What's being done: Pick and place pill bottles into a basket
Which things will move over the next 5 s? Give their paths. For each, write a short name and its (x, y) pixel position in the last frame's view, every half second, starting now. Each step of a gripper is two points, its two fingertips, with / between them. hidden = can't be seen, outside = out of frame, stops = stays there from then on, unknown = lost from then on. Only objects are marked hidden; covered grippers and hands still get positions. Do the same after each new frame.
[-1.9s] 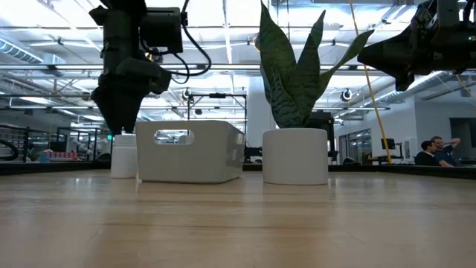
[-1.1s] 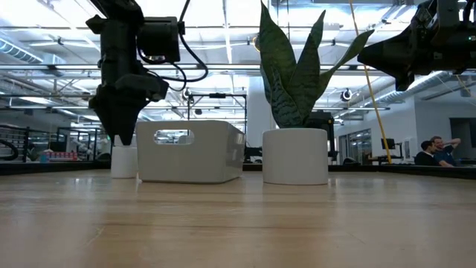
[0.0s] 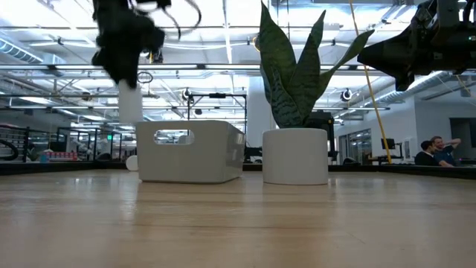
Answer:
white pill bottle: (130, 101) (170, 54) (187, 92) (201, 121) hidden hidden hidden hidden hidden hidden hidden
robot's left gripper: (127, 97)/(133, 92) (167, 52)/(173, 41) (183, 92)/(190, 85) (198, 119)/(205, 115) (208, 140)/(216, 137) (209, 142)/(219, 138) (200, 114)/(210, 107) (171, 82)/(187, 76) (143, 111)/(163, 109) (133, 146)/(153, 148) (132, 162)/(153, 162)

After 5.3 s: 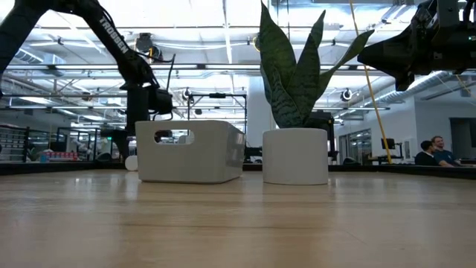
white pill bottle: (135, 163) (138, 163) (141, 163) (140, 163) hidden (139, 95) (117, 115) (95, 139) (93, 151) (99, 155) (102, 156)
robot's left gripper: (128, 165)/(147, 165) (134, 165)/(149, 165) (137, 167)/(151, 166) (135, 171)/(147, 170) (150, 147)/(161, 145) (147, 109)/(157, 104) (121, 113)/(131, 106) (101, 145)/(111, 140) (94, 165)/(105, 164) (103, 175)/(118, 174) (110, 176)/(125, 173)

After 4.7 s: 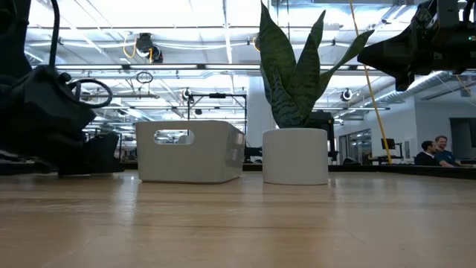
white pill bottle: (101, 156) (103, 156) (103, 156) (103, 156) (105, 156) (115, 156) (125, 156) stops
robot's left gripper: (108, 176)/(123, 175) (106, 178)/(121, 174) (105, 176)/(121, 173) (104, 174)/(125, 170) (109, 156)/(129, 147) (129, 114)/(144, 86) (105, 65)/(116, 52) (113, 110)/(130, 91) (117, 131)/(128, 119) (121, 143)/(129, 136) (124, 156)/(130, 152)

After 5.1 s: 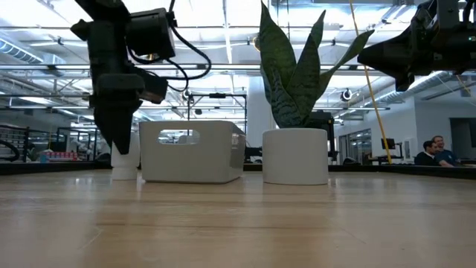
white pill bottle: (125, 156) (124, 156) (120, 93) hidden hidden hidden hidden hidden hidden hidden hidden
robot's left gripper: (123, 158)/(128, 154) (126, 156)/(129, 153) (107, 122)/(113, 114) (145, 10)/outside outside outside outside outside outside outside outside
robot's right gripper: (360, 58)/(359, 62) (360, 58)/(359, 62) (360, 57)/(359, 61) (360, 51)/(359, 56) outside outside outside outside outside outside outside

